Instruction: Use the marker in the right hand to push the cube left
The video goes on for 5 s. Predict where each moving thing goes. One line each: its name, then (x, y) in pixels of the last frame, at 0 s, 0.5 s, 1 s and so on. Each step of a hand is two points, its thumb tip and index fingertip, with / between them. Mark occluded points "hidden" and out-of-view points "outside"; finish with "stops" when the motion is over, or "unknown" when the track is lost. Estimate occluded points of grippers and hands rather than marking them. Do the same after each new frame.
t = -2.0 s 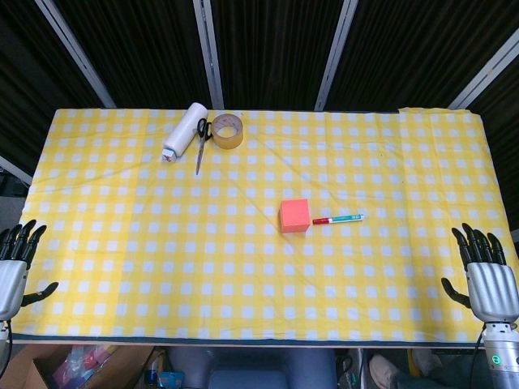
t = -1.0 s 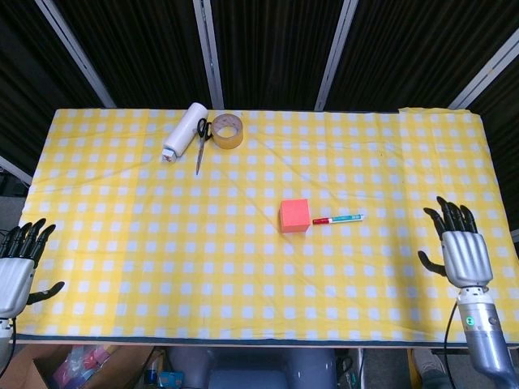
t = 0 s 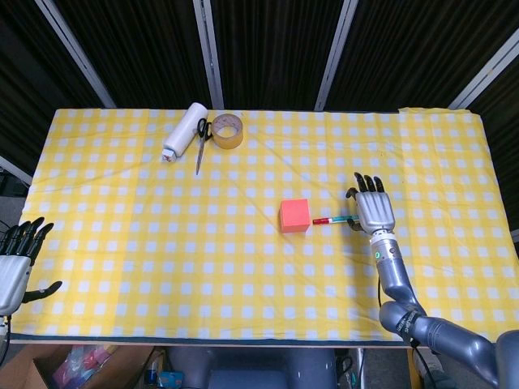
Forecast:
red cube: (294, 216) (294, 216) (294, 216) (294, 216) (294, 216) (294, 216) (294, 216) (287, 216) (276, 216) (274, 216) (269, 216)
teal marker with red cap: (338, 219) (338, 219) (338, 219) (336, 218) (336, 212) (341, 208) (344, 213) (332, 217) (319, 218) (322, 217) (311, 216)
right robot hand: (349, 220)/(347, 196) (351, 223)/(349, 201) (350, 223)/(350, 206) (348, 221)/(347, 212) (347, 217)/(348, 210) (352, 214)/(354, 207) (355, 219)/(356, 212) (343, 222)/(344, 215) (329, 222)/(330, 214) (332, 222)/(334, 214) (321, 222)/(322, 214)

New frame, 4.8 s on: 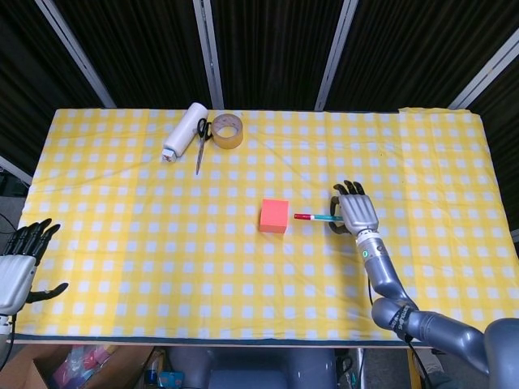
red cube: (274, 216) (261, 215) (264, 213) (267, 214) (268, 215) (258, 216) (239, 219) (231, 221) (231, 221) (223, 222) (207, 223)
teal marker with red cap: (320, 217) (297, 214) (302, 212) (306, 214) (306, 214) (296, 215) (278, 218) (278, 220) (281, 222) (265, 223) (249, 222)
right robot hand: (331, 223)/(332, 215) (307, 219)/(307, 212) (312, 218)/(314, 210) (317, 219)/(318, 212) (318, 219)/(318, 211) (308, 219)/(308, 211) (290, 221)/(290, 214) (290, 224)/(289, 216) (293, 226)/(293, 218) (277, 228)/(277, 219) (261, 226)/(261, 218)

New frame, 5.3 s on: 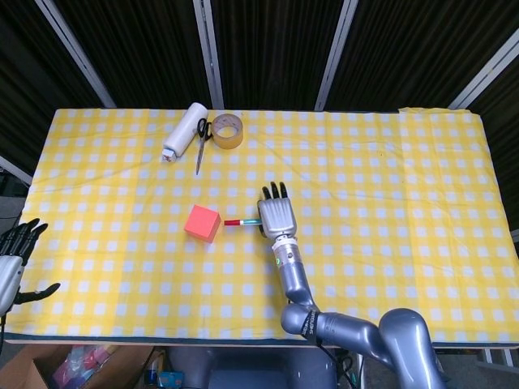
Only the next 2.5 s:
teal marker with red cap: (250, 222) (295, 217) (330, 222) (338, 227) stops
right robot hand: (261, 226)/(261, 218) (307, 221)/(306, 213) (343, 227)/(342, 219) (355, 231)/(354, 218) (383, 239)/(381, 208) (418, 264)/(421, 215)

